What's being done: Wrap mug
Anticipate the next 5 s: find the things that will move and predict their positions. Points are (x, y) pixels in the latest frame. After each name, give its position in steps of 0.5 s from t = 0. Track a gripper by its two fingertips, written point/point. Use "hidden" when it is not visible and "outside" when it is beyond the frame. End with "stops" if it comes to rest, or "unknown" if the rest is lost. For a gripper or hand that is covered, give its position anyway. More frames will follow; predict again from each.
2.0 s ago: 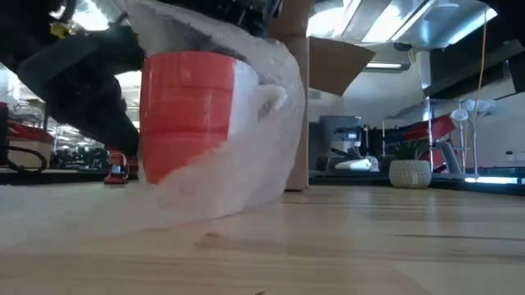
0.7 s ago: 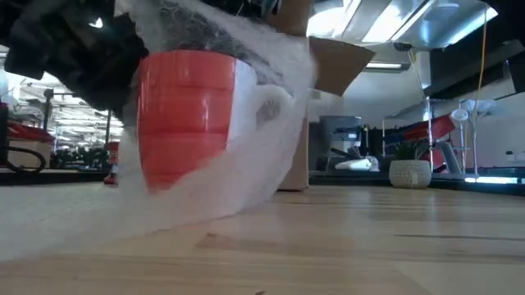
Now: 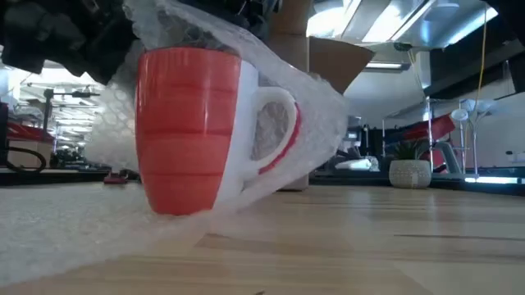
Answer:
red and white mug: (205, 129) (204, 129) (203, 129) (202, 128) (199, 127) (196, 126) stops
bubble wrap sheet: (164, 149) (161, 149) (162, 150) (167, 152) (175, 156) (176, 155) (174, 155) (174, 156) (176, 156) (180, 152) (182, 149)
left gripper: (148, 84)/(153, 77) (141, 75)/(148, 69) (142, 86)/(150, 79) (140, 110)/(150, 99) (127, 128)/(142, 110) (129, 98)/(143, 80) (138, 88)/(151, 71) (120, 126)/(137, 108) (122, 137)/(112, 133) (147, 99)/(97, 122) (149, 81)/(103, 109)
right gripper: (172, 54)/(208, 67) (167, 49)/(202, 62) (165, 51)/(201, 63) (166, 54)/(202, 66) (169, 54)/(206, 68) (169, 52)/(207, 66) (165, 47)/(201, 58) (163, 43)/(198, 54) stops

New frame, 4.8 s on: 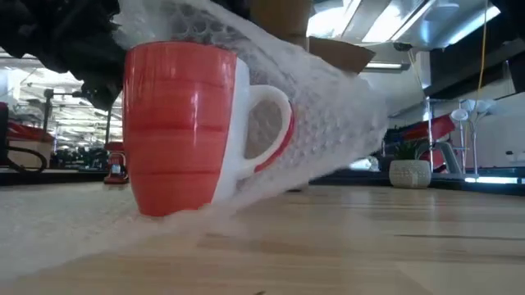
red and white mug: (195, 126) (190, 125) (185, 124) (180, 124) stops
bubble wrap sheet: (182, 146) (182, 154) (182, 162) (183, 168) stops
left gripper: (150, 82)/(105, 110) (147, 80)/(101, 108) (145, 79)/(96, 106) (143, 76)/(94, 102) (143, 67)/(102, 92) (139, 54)/(111, 75) (124, 37)/(91, 65) (71, 47)/(40, 84) (20, 67)/(0, 92) outside outside
right gripper: (166, 41)/(200, 53) (163, 40)/(197, 51) (160, 39)/(193, 49) (156, 37)/(188, 46) (150, 33)/(179, 39) (145, 34)/(175, 38) (146, 38)/(186, 38) (153, 30)/(200, 29) (149, 18)/(195, 21) outside outside

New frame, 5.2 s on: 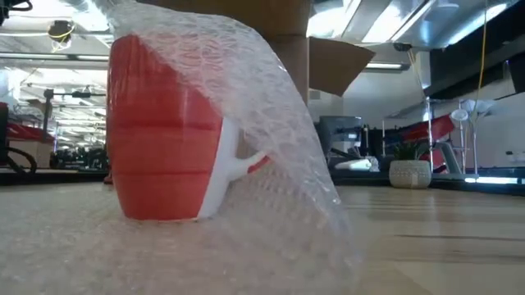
bubble wrap sheet: (185, 169) (185, 169) (185, 169) (185, 169) (187, 167) (178, 161) (168, 155) stops
right gripper: outside (408, 109)/(495, 123) (371, 120)/(451, 139) (346, 125)/(420, 152) (336, 103)/(407, 156) (326, 56)/(377, 95) (315, 9)/(347, 35) (302, 0)/(317, 14) (280, 14)/(298, 39) (247, 20)/(272, 39) (214, 23)/(245, 32)

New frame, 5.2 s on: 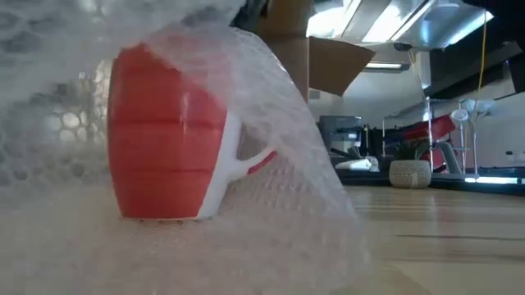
red and white mug: (182, 124) (163, 125) (113, 125) (75, 117) (53, 113) (67, 114) (88, 116) (110, 118) (116, 118) stops
bubble wrap sheet: (168, 151) (156, 146) (148, 116) (128, 115) (99, 126) (108, 134) (125, 141) (143, 148) (144, 156) (148, 146) (197, 134)
left gripper: (75, 56)/(53, 90) (67, 82)/(39, 98) outside outside outside outside outside outside outside outside outside
right gripper: (200, 25)/(235, 29) (193, 25)/(226, 34) (166, 44)/(217, 55) (136, 40)/(186, 56) (131, 53)/(184, 87) (135, 51)/(188, 82) (139, 44)/(191, 65) (143, 36)/(195, 48) (151, 28)/(202, 39) (159, 29)/(212, 41) (182, 38)/(240, 49)

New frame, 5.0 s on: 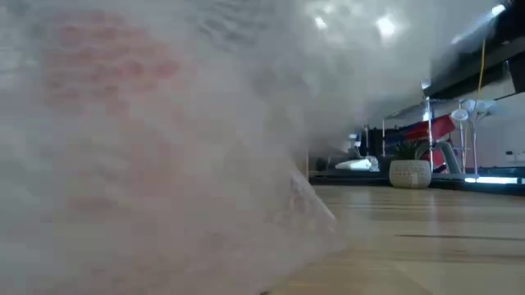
red and white mug: (116, 117) (111, 115) (104, 115) (81, 124) (80, 127) (95, 122) (97, 123) (98, 129) (108, 134) (113, 137) (115, 138)
bubble wrap sheet: (197, 134) (221, 138) (189, 136) (132, 134) (113, 148) (116, 150) (114, 148) (113, 143) (107, 135) (102, 130) (101, 127)
right gripper: (182, 38)/(240, 49) (188, 44)/(252, 66) (177, 33)/(242, 58) (134, 28)/(199, 72) (121, 39)/(194, 80) (134, 36)/(217, 67) (145, 6)/(206, 14) (149, 34)/(205, 55) (147, 64)/(204, 86) (145, 57)/(199, 80) (201, 11)/(243, 31)

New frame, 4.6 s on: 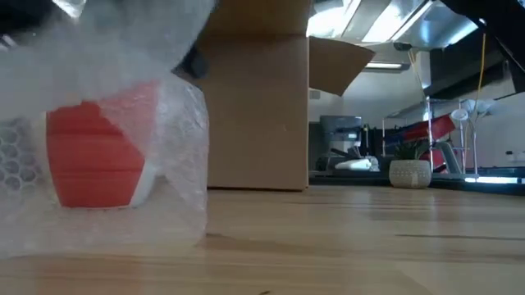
red and white mug: (113, 138) (116, 138) (117, 138) (113, 138) (136, 137) (154, 136) (155, 136) (155, 136) (156, 136) (153, 135) (145, 132)
bubble wrap sheet: (101, 129) (101, 126) (101, 126) (102, 126) (109, 130) (113, 128) (115, 127) (114, 128) (113, 133) (109, 131) (99, 117)
left gripper: (57, 53)/(34, 67) (66, 49)/(43, 62) (67, 52)/(45, 66) (66, 67)/(43, 80) (88, 75)/(63, 86) (98, 68)/(73, 79) (103, 68)/(78, 80) (106, 71)/(81, 82) (116, 78)/(83, 94) (116, 76)/(80, 93) (98, 57)/(70, 72)
right gripper: (144, 54)/(199, 77) (215, 0)/(254, 20) (295, 52)/(349, 4) (428, 58)/(471, 129) (342, 66)/(417, 128) (254, 21)/(310, 23) (242, 46)/(311, 36) (212, 104)/(319, 128) (192, 116)/(306, 133) (172, 100)/(286, 111) (147, 59)/(263, 87)

